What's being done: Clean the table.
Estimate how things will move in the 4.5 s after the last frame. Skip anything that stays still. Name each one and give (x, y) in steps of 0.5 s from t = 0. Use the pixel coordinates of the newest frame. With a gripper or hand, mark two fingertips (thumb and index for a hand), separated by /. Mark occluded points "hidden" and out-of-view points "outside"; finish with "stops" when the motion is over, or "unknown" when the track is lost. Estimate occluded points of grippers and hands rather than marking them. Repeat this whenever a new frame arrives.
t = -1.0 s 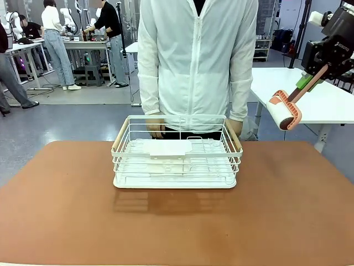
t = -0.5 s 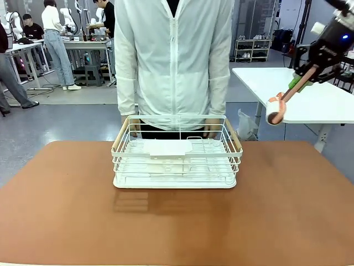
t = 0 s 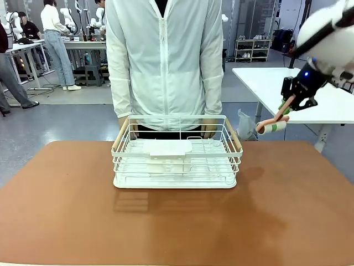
pink lint roller: (275, 121) (276, 132) (277, 143) (276, 150) (275, 153) (275, 155) (276, 157) (277, 161) (277, 164) (278, 165)
hand on the left: (137, 131)/(134, 138) (140, 131)/(137, 138) (144, 132)/(140, 138) (146, 132)/(143, 138) (148, 132)/(145, 138) (148, 132)/(145, 138) (148, 132)/(145, 138) (146, 132)/(143, 138) (144, 132)/(141, 138) (137, 132)/(134, 138)
robot's right gripper: (286, 113)/(282, 109) (289, 130)/(288, 125) (286, 138)/(284, 134) (283, 142)/(282, 138) (282, 146)/(281, 141) (286, 150)/(279, 133) (292, 146)/(283, 128) (303, 143)/(292, 126) stops

